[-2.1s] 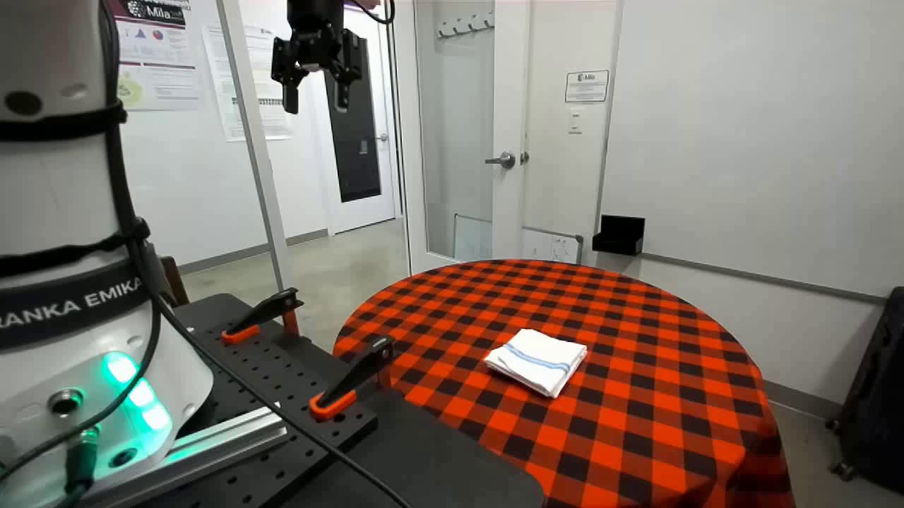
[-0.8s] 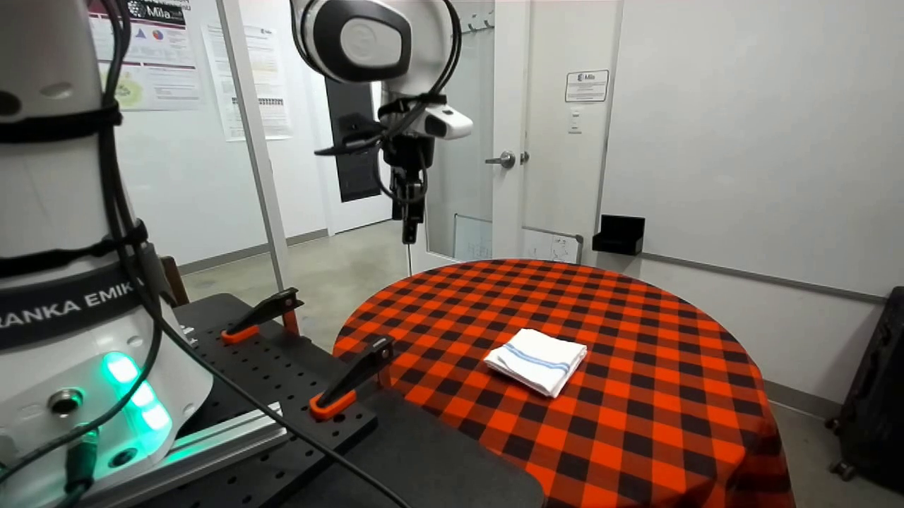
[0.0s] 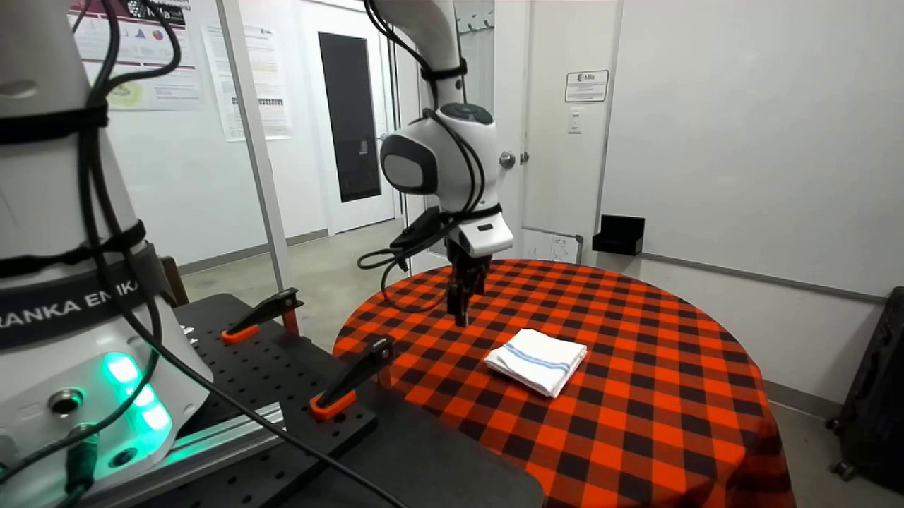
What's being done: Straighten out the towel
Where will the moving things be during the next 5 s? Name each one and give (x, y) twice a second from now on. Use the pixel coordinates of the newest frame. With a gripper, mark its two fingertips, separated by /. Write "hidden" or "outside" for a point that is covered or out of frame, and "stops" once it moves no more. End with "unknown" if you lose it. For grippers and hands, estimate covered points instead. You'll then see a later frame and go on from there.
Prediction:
gripper: (463, 325)/(479, 296) (482, 371)/(499, 342) (495, 380)/(504, 366) (502, 367)/(503, 365) (492, 364)/(496, 356) (490, 362)/(491, 360) (490, 363)/(491, 359) (488, 366)/(493, 356) (488, 365)/(492, 358) (492, 362)/(497, 350) (495, 355)/(499, 347)

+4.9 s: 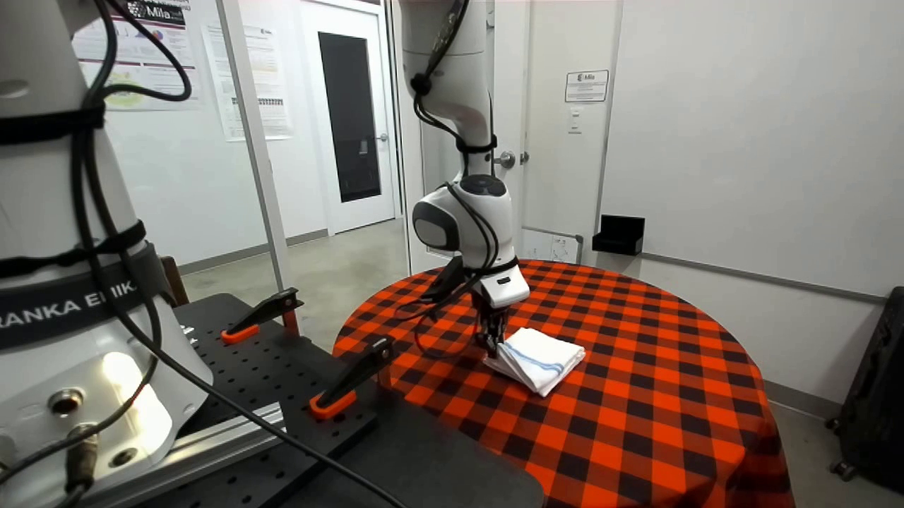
white towel with blue stripes: (535, 360) (534, 360) (517, 369) (516, 351) (514, 323) (503, 296) (492, 268) (478, 257) (464, 246) (464, 254) (451, 274)
gripper: (494, 358)/(500, 345) (494, 350)/(495, 348) (450, 365)/(450, 363) (459, 333)/(459, 331) (470, 235)/(469, 234) (469, 199)/(468, 198) (450, 162)/(449, 161) (431, 132)/(430, 131) (417, 130)/(416, 129) (416, 134)/(414, 134) (413, 148)/(411, 148)

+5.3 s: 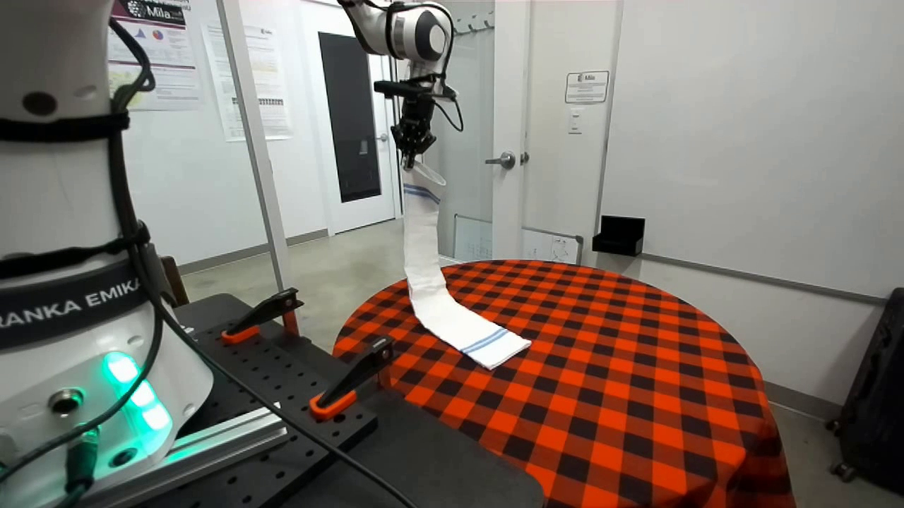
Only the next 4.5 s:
white towel with blue stripes: (444, 285) (440, 293) (445, 310) (449, 320) stops
gripper: (408, 169)/(406, 169) (386, 189)/(384, 189) (367, 196)/(354, 190) (373, 192)/(348, 180) (387, 190)/(361, 180) (415, 180)/(389, 171) (435, 185)/(412, 179) (432, 199)/(411, 198) (413, 207)/(389, 202) (399, 208)/(372, 203)

